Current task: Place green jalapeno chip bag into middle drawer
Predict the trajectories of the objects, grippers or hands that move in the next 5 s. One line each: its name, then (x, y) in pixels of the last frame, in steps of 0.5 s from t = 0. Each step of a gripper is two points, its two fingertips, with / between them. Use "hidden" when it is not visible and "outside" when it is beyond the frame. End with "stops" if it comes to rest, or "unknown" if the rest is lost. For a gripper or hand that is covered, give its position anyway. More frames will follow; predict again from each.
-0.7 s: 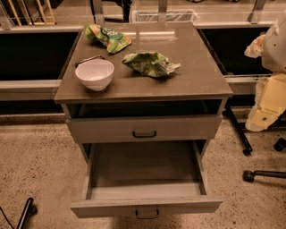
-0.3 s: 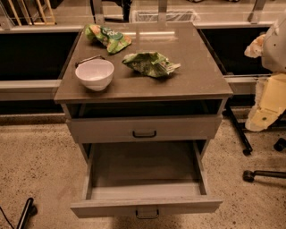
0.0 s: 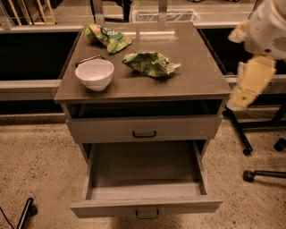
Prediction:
green jalapeno chip bag: (151, 64) (151, 64) (151, 64) (151, 64) (151, 64) (150, 65) (153, 65) (157, 70) (159, 84) (160, 98) (161, 114)
robot gripper with yellow fingers: (234, 107)/(231, 38) (190, 73)/(187, 18) (160, 63)/(162, 19) (145, 66)/(150, 33) (145, 68)/(149, 44) (145, 64)/(147, 53) (148, 59)/(147, 55) (153, 62)/(149, 58) (156, 76)/(151, 71) (157, 90)/(152, 85) (158, 107)/(153, 102)

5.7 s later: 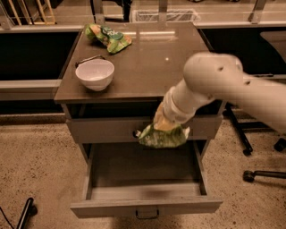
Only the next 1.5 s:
green jalapeno chip bag: (163, 136) (167, 143) (170, 150) (173, 155)
robot gripper with yellow fingers: (160, 130)/(155, 126) (164, 138)/(160, 133) (168, 145)/(165, 141) (171, 150)/(168, 146)

